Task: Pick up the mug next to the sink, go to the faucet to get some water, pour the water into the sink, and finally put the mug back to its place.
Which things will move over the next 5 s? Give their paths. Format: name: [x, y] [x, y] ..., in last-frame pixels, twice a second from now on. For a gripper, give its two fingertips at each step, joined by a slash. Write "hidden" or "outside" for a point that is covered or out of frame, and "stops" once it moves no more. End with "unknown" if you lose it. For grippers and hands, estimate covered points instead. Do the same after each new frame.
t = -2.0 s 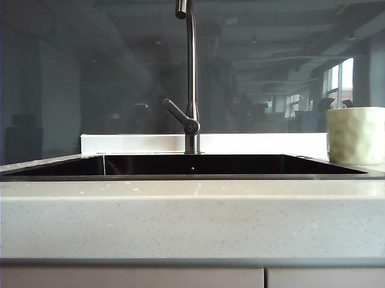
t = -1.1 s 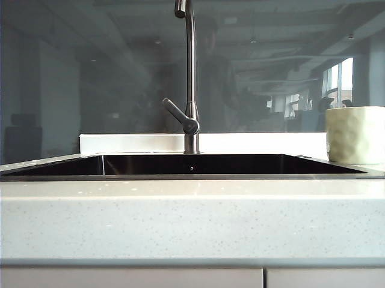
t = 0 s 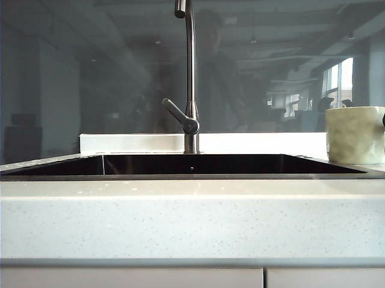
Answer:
pale green mug: [357, 136] [357, 136] [355, 133] [300, 80] [245, 30] [212, 41] [195, 41] [192, 40] stops
robot's left gripper: outside outside outside outside [114, 102]/[125, 90] [157, 116]/[164, 102] [171, 105]/[180, 93] [175, 106]/[182, 94] [177, 100]/[180, 86] [179, 102]/[180, 87] [173, 97]/[179, 89]
robot's right gripper: outside outside outside outside [276, 38]/[279, 40] [238, 47]/[240, 48] [220, 46]/[222, 47] [222, 42]/[224, 43] stops

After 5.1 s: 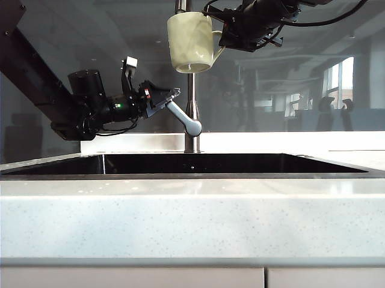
pale green mug: [192, 43] [192, 43] [192, 43] [191, 44] [195, 48] [207, 56] [230, 55] [238, 54] [241, 52] [247, 60] [298, 84]
robot's left gripper: [172, 99]/[179, 91] [169, 109]/[180, 101] [168, 109]/[180, 102] [162, 107]/[177, 100] [155, 104]/[170, 97] [159, 88]/[167, 77] stops
robot's right gripper: [222, 44]/[224, 45] [222, 44]/[224, 45] [221, 44]/[224, 45] [221, 44]/[224, 45] [221, 44]/[224, 45] [230, 40]/[232, 40] [231, 25]/[232, 23] [226, 23]/[226, 20] [223, 21]/[222, 18] [250, 39]/[252, 37] [338, 72]/[341, 72]

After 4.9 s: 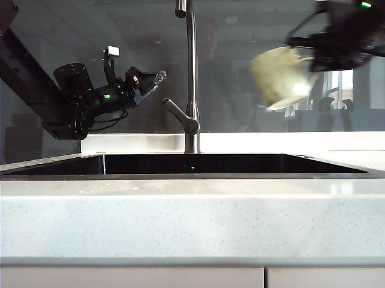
pale green mug: [283, 78] [360, 110] [358, 126] [355, 132] [349, 133] [353, 135] stops
robot's left gripper: [158, 85]/[166, 75] [158, 85]/[166, 75] [158, 86]/[165, 74] [159, 86]/[166, 73] [159, 86]/[165, 73] [158, 84]/[165, 70] [159, 84]/[164, 70] [158, 83]/[164, 69] [154, 62]/[154, 61] outside outside
robot's right gripper: [310, 70]/[313, 70] outside outside outside [382, 125]/outside outside outside outside outside outside outside

